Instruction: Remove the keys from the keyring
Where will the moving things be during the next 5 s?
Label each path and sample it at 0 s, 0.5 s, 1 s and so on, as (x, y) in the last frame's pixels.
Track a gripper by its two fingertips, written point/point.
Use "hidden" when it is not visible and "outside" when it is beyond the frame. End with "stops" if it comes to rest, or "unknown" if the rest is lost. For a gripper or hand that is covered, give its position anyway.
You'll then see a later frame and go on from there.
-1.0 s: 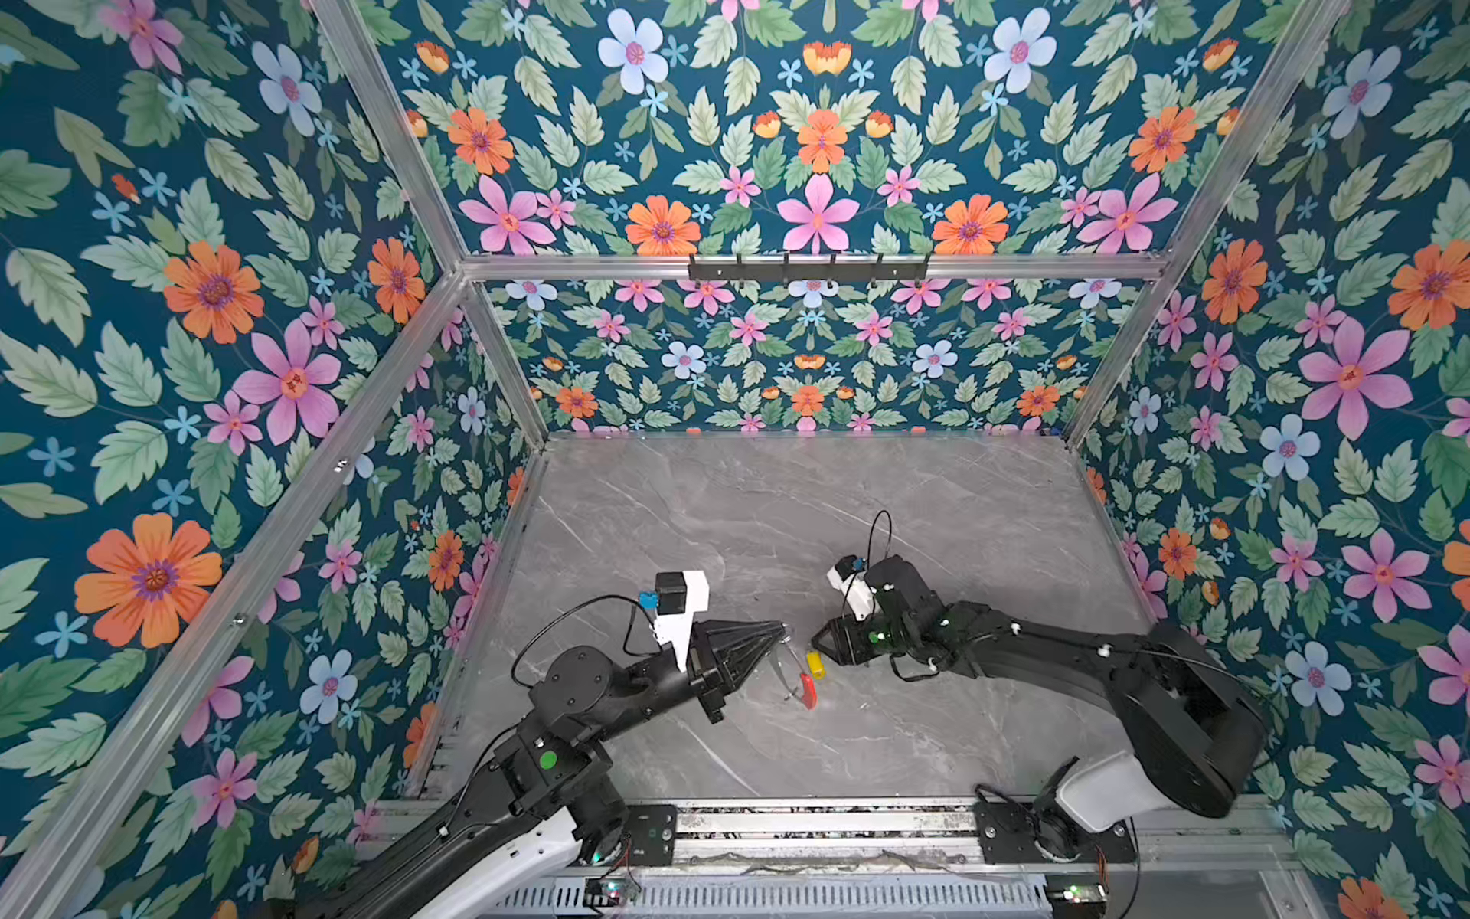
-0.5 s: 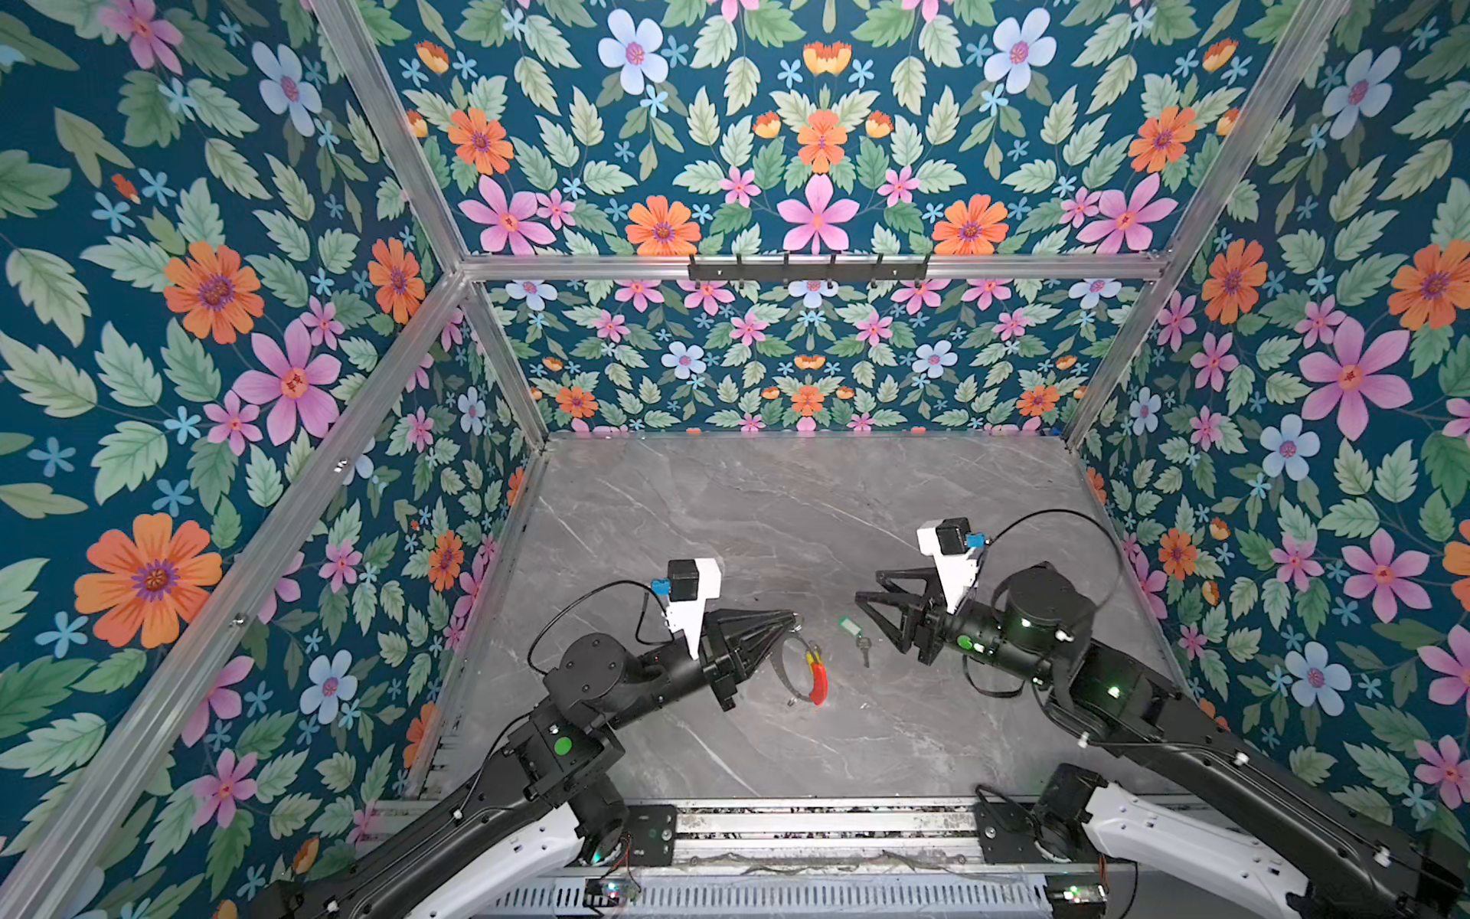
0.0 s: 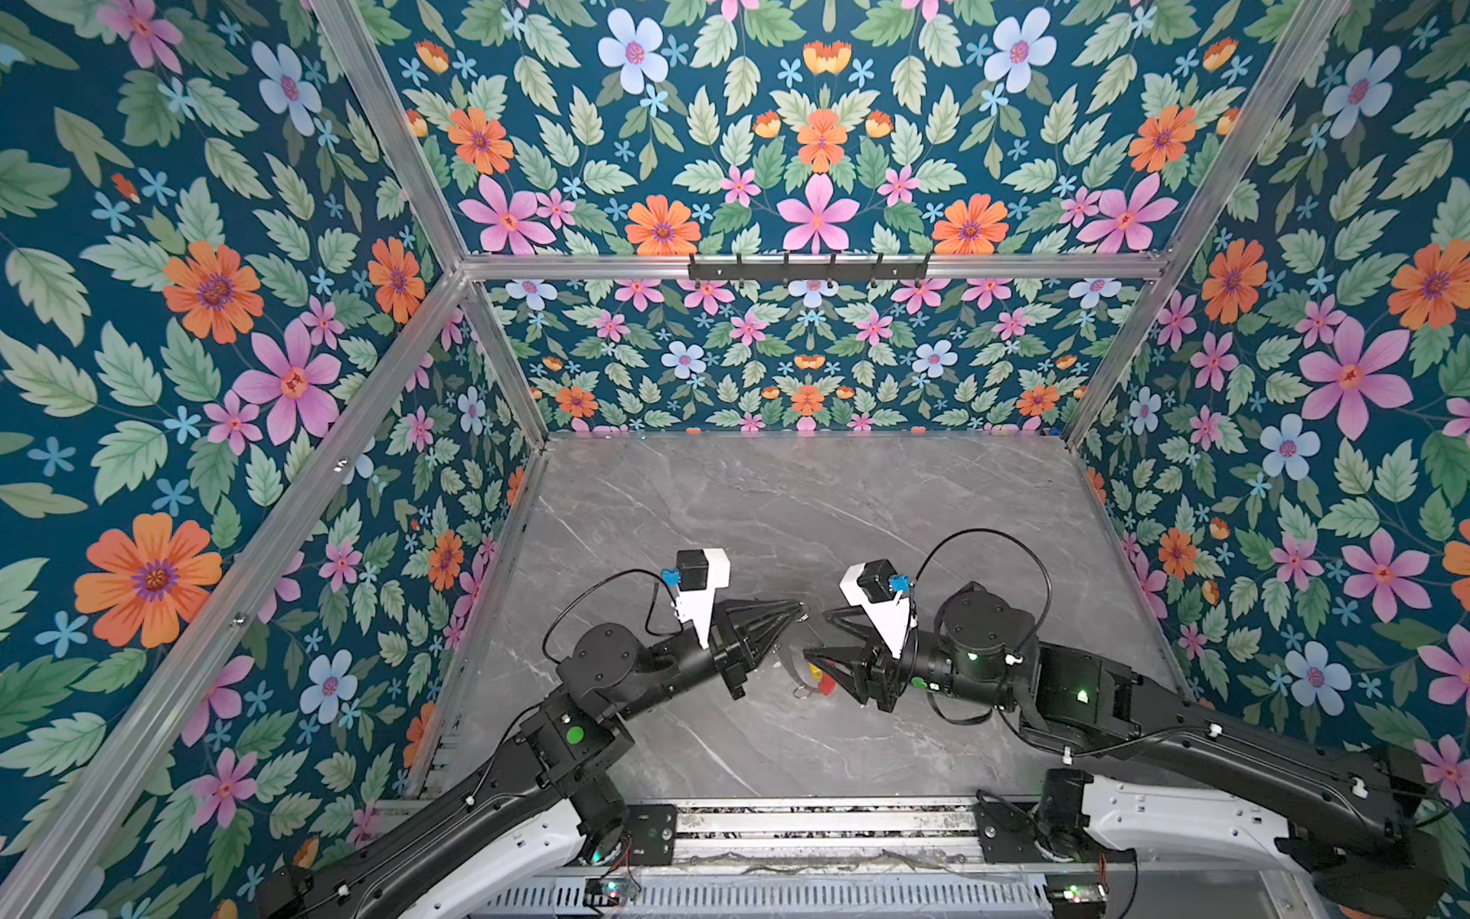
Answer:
large metal keyring with red grip: (806, 657) (808, 648) (795, 641) (756, 666) stops
robot's left gripper: (800, 606)/(800, 606) (795, 597)/(802, 607) (758, 576)/(788, 629) (761, 581)/(792, 632) (760, 582)/(790, 633) (737, 557)/(784, 587) (603, 540)/(661, 519) (570, 579)/(626, 566) (562, 571)/(618, 557) stops
robot's right gripper: (806, 652)/(825, 619) (813, 643)/(815, 640) (798, 631)/(799, 630) (756, 646)/(758, 646) (758, 636)/(785, 629) (794, 592)/(832, 576) (853, 586)/(906, 566) (888, 581)/(945, 568) (903, 572)/(961, 565) (983, 545)/(1043, 554) (984, 570)/(1039, 579)

